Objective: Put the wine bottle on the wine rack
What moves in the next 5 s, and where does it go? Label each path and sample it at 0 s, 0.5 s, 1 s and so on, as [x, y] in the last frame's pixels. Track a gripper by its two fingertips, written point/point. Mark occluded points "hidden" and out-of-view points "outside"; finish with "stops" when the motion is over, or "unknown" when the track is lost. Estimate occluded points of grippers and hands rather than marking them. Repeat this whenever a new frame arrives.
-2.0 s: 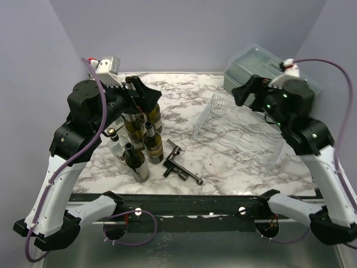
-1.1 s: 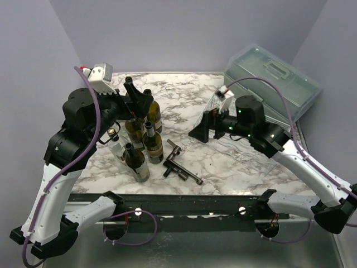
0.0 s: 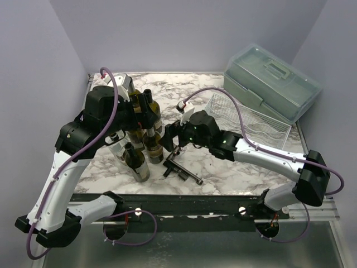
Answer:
wine bottle with brown label: [153, 145] [153, 145] [153, 145] [153, 145] [154, 143] [157, 136] hidden hidden [201, 152] [194, 149] [194, 146]
robot's left gripper: [135, 118]/[156, 116] [116, 118]/[138, 114] [114, 119]/[137, 117] [100, 121]/[125, 119] [99, 122]/[123, 119] [98, 123]/[123, 119] [100, 123]/[124, 120] [105, 123]/[129, 120] [107, 123]/[131, 120] [105, 124]/[129, 122] [104, 125]/[128, 122]
robot's right gripper: [159, 141]/[174, 132] [144, 140]/[159, 129] [139, 136]/[154, 125] [141, 135]/[150, 129] [147, 127]/[152, 124] [150, 117]/[155, 114] [168, 123]/[172, 117] [180, 151]/[180, 144] [179, 162]/[178, 156] [175, 161]/[173, 156] [174, 158]/[172, 153]

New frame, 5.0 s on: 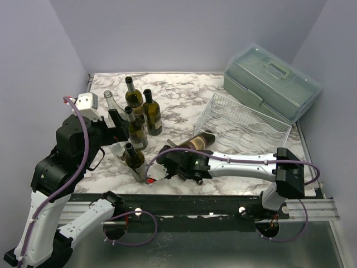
wine bottle with brown label: [194, 146] [195, 145] [196, 142] [199, 136] [201, 131] [202, 128] [204, 125] [209, 123] stops
robot's right gripper: [174, 158]/[172, 153] [177, 159]/[175, 154] [179, 156]/[177, 152] [182, 151]/[180, 147] [184, 145]/[182, 141] [185, 142]/[183, 138] [186, 138]/[184, 135] [191, 134]/[190, 130] [194, 143]/[191, 129] [193, 152]/[193, 134] [175, 146]/[190, 133]

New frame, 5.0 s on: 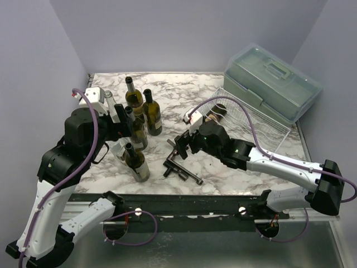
wine bottle with white label: [137, 164] [137, 164] [137, 164] [137, 164] [137, 164] [137, 164] [139, 165] [145, 164] hidden [210, 159] [207, 155]
robot's left gripper: [106, 122]/[130, 119] [101, 119]/[125, 116] [93, 121]/[117, 116] [91, 123]/[115, 118] [90, 125]/[114, 119] [90, 126]/[114, 120] [91, 126]/[114, 120] [94, 126]/[117, 121] [95, 126]/[119, 121] [98, 125]/[122, 121] [101, 128]/[124, 124]
robot's right gripper: [174, 146]/[189, 133] [152, 156]/[161, 140] [127, 156]/[139, 140] [123, 158]/[137, 144] [124, 157]/[134, 147] [122, 157]/[131, 147] [126, 153]/[131, 148] [139, 154]/[142, 147] [184, 162]/[185, 155] [188, 166]/[187, 160] [185, 168]/[183, 162]

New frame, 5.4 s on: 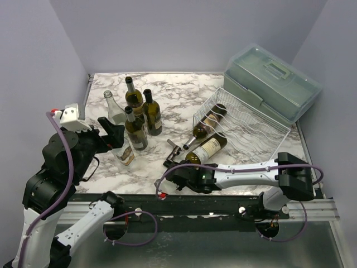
wine bottle with white label: [204, 152] [209, 146] [215, 141] [219, 136] [222, 134] [225, 132] stops
robot's left gripper: [100, 130]/[123, 126] [97, 133]/[120, 129] [102, 136]/[124, 134] [103, 138]/[125, 138] [103, 140]/[125, 140] [103, 142]/[124, 143] [104, 143]/[125, 143] [100, 138]/[122, 137] [90, 133]/[114, 129] [82, 127]/[108, 123] [76, 133]/[102, 128]
robot's right gripper: [184, 167]/[181, 162] [191, 164]/[188, 159] [199, 155]/[196, 150] [201, 151]/[198, 147] [208, 148]/[205, 145] [209, 145]/[206, 142] [213, 150]/[204, 136] [216, 160]/[209, 145] [192, 156]/[194, 133] [157, 160]/[162, 140] [147, 119]/[163, 107]

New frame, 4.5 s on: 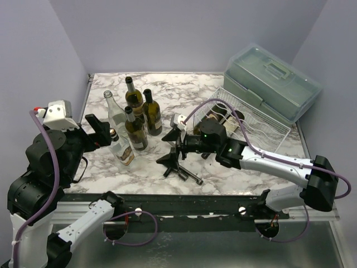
dark-necked green wine bottle: [152, 114] [152, 114] [152, 114] [152, 114] [152, 114] [153, 115] [167, 107] [188, 147] [208, 169] [211, 170] hidden
robot's left gripper: [82, 127]/[108, 123] [76, 133]/[102, 128] [69, 138]/[96, 134] [65, 145]/[92, 140] [66, 145]/[92, 140] [67, 145]/[93, 139] [72, 144]/[98, 140] [79, 139]/[105, 135] [93, 132]/[118, 129] [93, 132]/[118, 130] [91, 136]/[116, 134]
robot's right gripper: [157, 159]/[162, 139] [147, 118]/[163, 107] [139, 95]/[158, 87] [138, 100]/[153, 93] [141, 97]/[151, 93] [146, 97]/[151, 95] [156, 92]/[161, 88] [178, 140]/[178, 133] [196, 165]/[196, 158] [194, 174]/[193, 168] [193, 177]/[191, 171]

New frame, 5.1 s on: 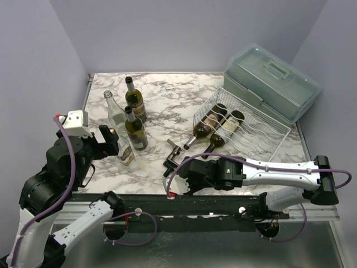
dark-necked green wine bottle: hidden [221, 159] [223, 156] [227, 153] [234, 147] [239, 141] [240, 140] [241, 142] stops
robot's left gripper: [91, 137]/[116, 135] [87, 139]/[112, 137] [84, 140]/[110, 139] [78, 144]/[105, 142] [77, 145]/[103, 144] [76, 146]/[102, 145] [72, 149]/[98, 148] [66, 152]/[90, 150] [71, 149]/[94, 145] [82, 141]/[106, 136] [80, 134]/[105, 128]
robot's right gripper: [193, 178]/[191, 173] [199, 173]/[197, 168] [202, 172]/[200, 166] [210, 169]/[207, 165] [217, 163]/[214, 159] [221, 157]/[218, 154] [222, 157]/[219, 153] [224, 161]/[218, 152] [224, 168]/[217, 152] [220, 175]/[215, 158] [183, 152]/[194, 129]

